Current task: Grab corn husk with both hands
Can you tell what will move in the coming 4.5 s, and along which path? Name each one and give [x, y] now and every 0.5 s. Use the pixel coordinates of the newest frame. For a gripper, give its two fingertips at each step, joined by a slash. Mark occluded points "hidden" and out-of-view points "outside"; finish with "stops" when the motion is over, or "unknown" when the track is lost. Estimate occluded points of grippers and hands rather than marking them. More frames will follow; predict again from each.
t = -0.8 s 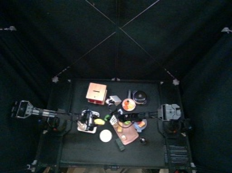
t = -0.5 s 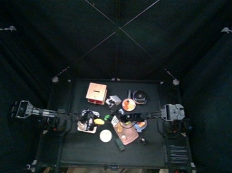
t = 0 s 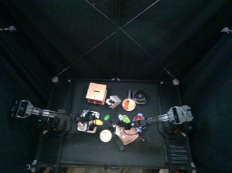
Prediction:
yellow toy corn cob: [97, 122] [96, 127] stops
robot's left gripper: [100, 121]/[98, 128] [99, 126]/[96, 133] stops
robot's right gripper: [107, 131]/[108, 123] [104, 128]/[107, 121] [106, 125]/[109, 119] [101, 132]/[102, 125] [98, 134]/[99, 126] [97, 133]/[98, 125] [96, 134]/[98, 125] [97, 133]/[98, 124] [98, 130]/[100, 122] [97, 130]/[100, 122]

